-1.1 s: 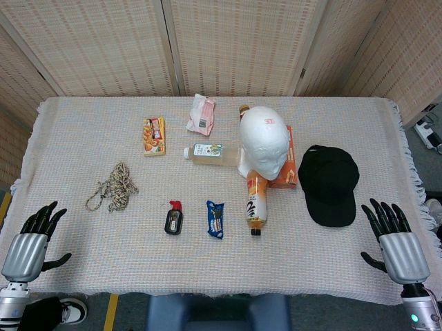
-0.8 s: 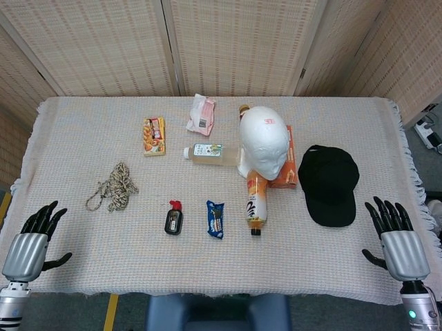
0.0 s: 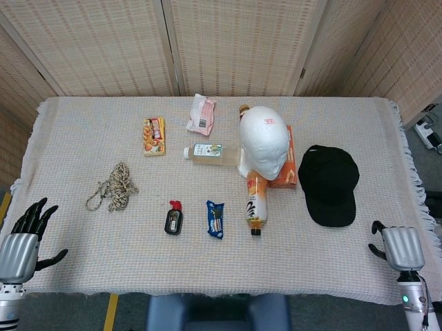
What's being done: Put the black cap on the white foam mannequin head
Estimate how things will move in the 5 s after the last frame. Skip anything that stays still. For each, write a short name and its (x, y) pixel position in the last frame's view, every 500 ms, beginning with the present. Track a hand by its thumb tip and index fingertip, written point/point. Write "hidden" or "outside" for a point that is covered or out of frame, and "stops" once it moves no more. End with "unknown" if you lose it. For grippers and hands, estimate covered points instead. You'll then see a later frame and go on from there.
black baseball cap: (329, 183) (329, 183) (329, 183) (329, 183) (329, 183) (328, 181) (328, 174) (332, 165) (352, 134) (327, 105) (280, 108)
right robot hand: (369, 245)/(374, 232) (358, 238)/(364, 223) (345, 232)/(349, 217) (341, 230)/(344, 214) (338, 225)/(345, 208) (336, 221)/(343, 203) (339, 212)/(344, 195) (345, 201)/(349, 186) (362, 171)/(366, 159) (340, 137)/(344, 131) (299, 141)/(300, 133)

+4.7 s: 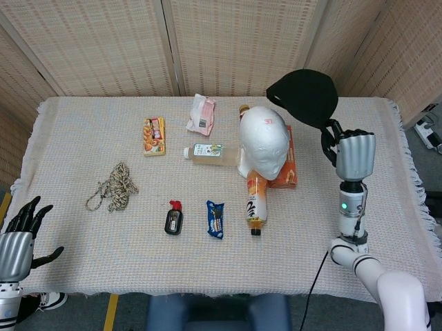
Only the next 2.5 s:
black baseball cap: (305, 99) (263, 114) (267, 137) (264, 143) stops
left robot hand: (63, 248)/(52, 205) (63, 247)/(51, 205) (66, 248)/(55, 206) (65, 248)/(55, 206) (66, 250)/(57, 208) (73, 252)/(68, 210)
right robot hand: (323, 131)/(325, 124) (282, 148)/(284, 139) (288, 174)/(287, 165) (296, 185)/(287, 158) (322, 212)/(327, 174) (370, 242)/(383, 194)

